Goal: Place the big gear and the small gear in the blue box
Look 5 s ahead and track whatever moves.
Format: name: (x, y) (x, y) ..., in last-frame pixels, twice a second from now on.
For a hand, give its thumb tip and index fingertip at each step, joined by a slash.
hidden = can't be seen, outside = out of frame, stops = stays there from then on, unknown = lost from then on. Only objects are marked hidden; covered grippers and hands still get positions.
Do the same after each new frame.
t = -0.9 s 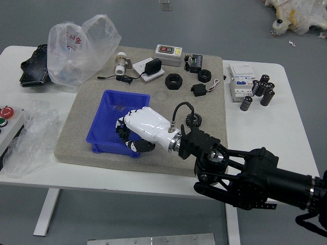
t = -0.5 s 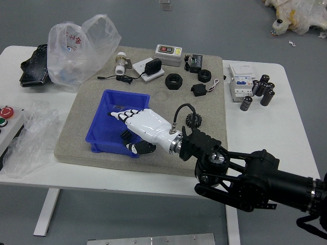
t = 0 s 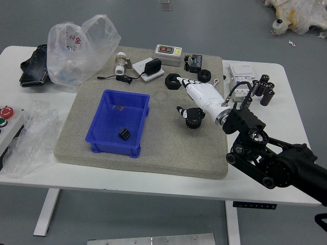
big black gear: (194, 120) (194, 120) (194, 120) (181, 116) (145, 118) (123, 125) (133, 138) (135, 141) stops
white and black robot hand: (177, 107)/(176, 78) (180, 125)/(189, 93) (185, 127)/(189, 106) (174, 125)/(175, 109) (141, 128)/(138, 110) (123, 137)/(114, 117) (124, 135)/(112, 98) (159, 96)/(162, 58) (214, 82)/(221, 62) (236, 78)/(237, 66) (236, 78)/(234, 69)

